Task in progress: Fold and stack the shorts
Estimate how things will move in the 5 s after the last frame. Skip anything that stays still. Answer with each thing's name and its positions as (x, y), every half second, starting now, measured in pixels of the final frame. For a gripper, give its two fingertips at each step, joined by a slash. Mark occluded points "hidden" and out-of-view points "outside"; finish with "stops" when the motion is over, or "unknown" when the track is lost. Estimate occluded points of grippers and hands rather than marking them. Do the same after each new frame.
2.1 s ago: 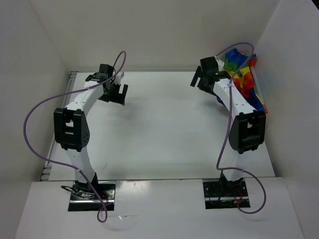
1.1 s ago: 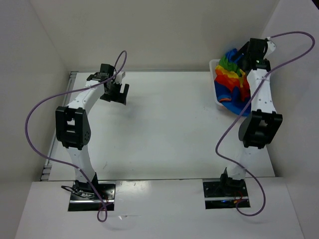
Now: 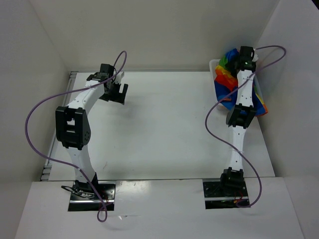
rainbow striped shorts: (239, 84) (239, 84) (239, 85) (228, 75) (207, 56) (155, 120) (142, 148) (143, 148) (146, 146) (152, 143) (152, 143)
robot's left gripper: (109, 101)/(124, 104) (109, 101)/(124, 104) (109, 101)/(123, 104) (109, 101)/(123, 104) (101, 93)/(116, 95) (88, 91)/(105, 92) (91, 99)/(107, 100) (115, 132)/(122, 133) (155, 110)/(155, 111) (149, 98)/(155, 105) (117, 126)/(128, 128)
robot's right gripper: (226, 67)/(231, 74) (223, 72)/(223, 72) (218, 78)/(222, 81) (229, 62)/(229, 62) (216, 12)/(216, 12) (155, 54)/(174, 57) (198, 105)/(208, 107) (162, 121)/(178, 123) (172, 92)/(189, 97) (188, 101)/(203, 108) (154, 150)/(170, 146)

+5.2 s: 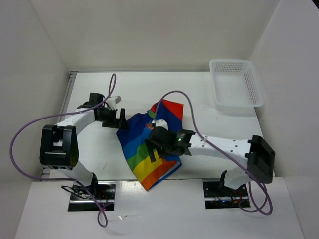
rainbow striped shorts: (152, 143) (152, 141) (140, 125) (138, 122) (149, 123) (154, 123) (155, 122) (161, 123) (165, 125) stops
robot's left gripper: (117, 127)/(128, 128) (125, 127)/(125, 127) (120, 93)/(120, 93) (118, 96)/(118, 96) (120, 108)/(120, 108) (122, 112)/(122, 112) (122, 111)/(122, 111) (120, 111)/(129, 114) (119, 123)/(127, 125) (125, 130)/(133, 132) (133, 130)/(135, 131)
robot's right gripper: (151, 157)/(168, 151) (157, 156)/(157, 156) (127, 143)/(145, 137) (132, 144)/(143, 141) (150, 131)/(166, 132) (129, 157)/(142, 152) (141, 155)/(142, 155) (173, 158)/(173, 158) (176, 141)/(190, 148) (183, 155)/(194, 166) (189, 153)/(196, 164)

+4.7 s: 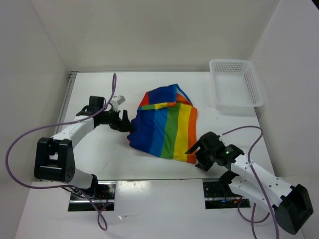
rainbow striped shorts: (165, 124) (165, 124) (157, 110) (147, 94) (156, 119) (159, 119) (159, 118) (156, 113) (153, 113) stops
robot's left gripper: (127, 126)/(135, 129) (134, 130)/(134, 130) (130, 112)/(130, 112) (122, 86)/(123, 87) (119, 125)/(119, 125) (116, 128)/(125, 130) (127, 124)/(131, 124) (106, 87)/(106, 87) (102, 98)/(114, 99) (118, 144)/(128, 147) (123, 147)/(131, 150)
robot's right gripper: (186, 153)/(195, 165) (188, 154)/(193, 163) (181, 130)/(181, 130) (200, 98)/(200, 98) (204, 128)/(204, 128) (208, 126)/(208, 126) (208, 125)/(208, 125) (212, 123)/(212, 123) (210, 124)/(210, 124) (209, 126)/(209, 126) (208, 126)/(208, 126)

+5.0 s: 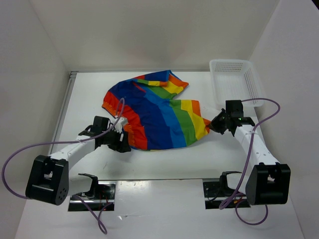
rainbow striped shorts: (153, 113) (153, 113) (153, 110) (155, 98) (151, 118) (150, 119) (150, 119) (151, 118) (152, 114) stops
robot's left gripper: (123, 146)/(131, 150) (127, 141)/(134, 145) (126, 136)/(126, 136) (113, 103)/(113, 103) (113, 142)/(124, 144) (120, 153)/(127, 154) (123, 154)/(130, 156) (123, 149)/(123, 149) (113, 136)/(113, 136) (111, 137)/(111, 137) (111, 133)/(111, 133)
robot's right gripper: (208, 126)/(208, 126) (208, 126)/(208, 126) (208, 126)/(208, 126) (209, 108)/(209, 108) (209, 123)/(209, 123) (206, 126)/(206, 126) (196, 143)/(196, 143) (195, 139)/(198, 143) (187, 145)/(196, 155) (193, 147)/(200, 159) (192, 154)/(197, 164)

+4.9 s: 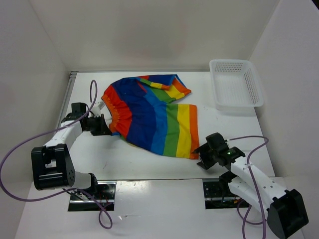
rainbow striped shorts: (152, 115) (152, 114) (151, 83) (145, 61) (160, 83) (152, 108) (144, 105) (140, 81) (150, 51) (156, 68) (154, 97)
robot's left gripper: (111, 133)/(111, 133) (112, 132)/(112, 132) (103, 78)/(103, 78) (75, 28)/(75, 28) (73, 44)/(73, 44) (100, 81)/(100, 81) (98, 83)/(98, 83) (89, 55)/(89, 55) (75, 28)/(75, 28) (66, 24)/(66, 24) (84, 41)/(84, 41)
robot's right gripper: (192, 153)/(197, 163) (195, 152)/(195, 152) (200, 74)/(200, 74) (227, 54)/(227, 54) (262, 59)/(262, 59) (208, 65)/(208, 65) (183, 61)/(183, 61) (191, 39)/(191, 39) (218, 12)/(218, 12) (272, 23)/(272, 23) (227, 33)/(227, 33)

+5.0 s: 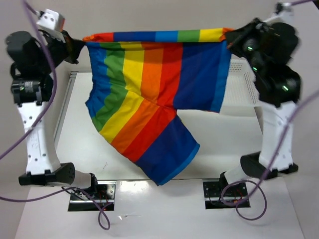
rainbow striped shorts: (154, 97) (147, 108) (143, 108) (141, 117) (142, 124) (142, 130) (142, 132) (141, 132) (139, 132) (135, 129) (136, 126)
robot's left gripper: (84, 41)/(84, 41) (101, 79)/(101, 79) (97, 81)/(97, 81) (95, 95)/(95, 95) (92, 105)/(92, 105) (88, 120)/(88, 120) (78, 119)/(89, 116) (110, 109)/(115, 110) (102, 119)/(109, 118) (101, 117)/(109, 116) (99, 116)/(109, 114)
robot's right gripper: (227, 33)/(227, 33) (188, 61)/(188, 61) (165, 74)/(165, 74) (178, 110)/(178, 110) (178, 138)/(178, 138) (172, 153)/(172, 153) (162, 156)/(179, 154) (172, 132)/(180, 135) (174, 144)/(182, 148) (163, 146)/(167, 148) (175, 135)/(175, 135)

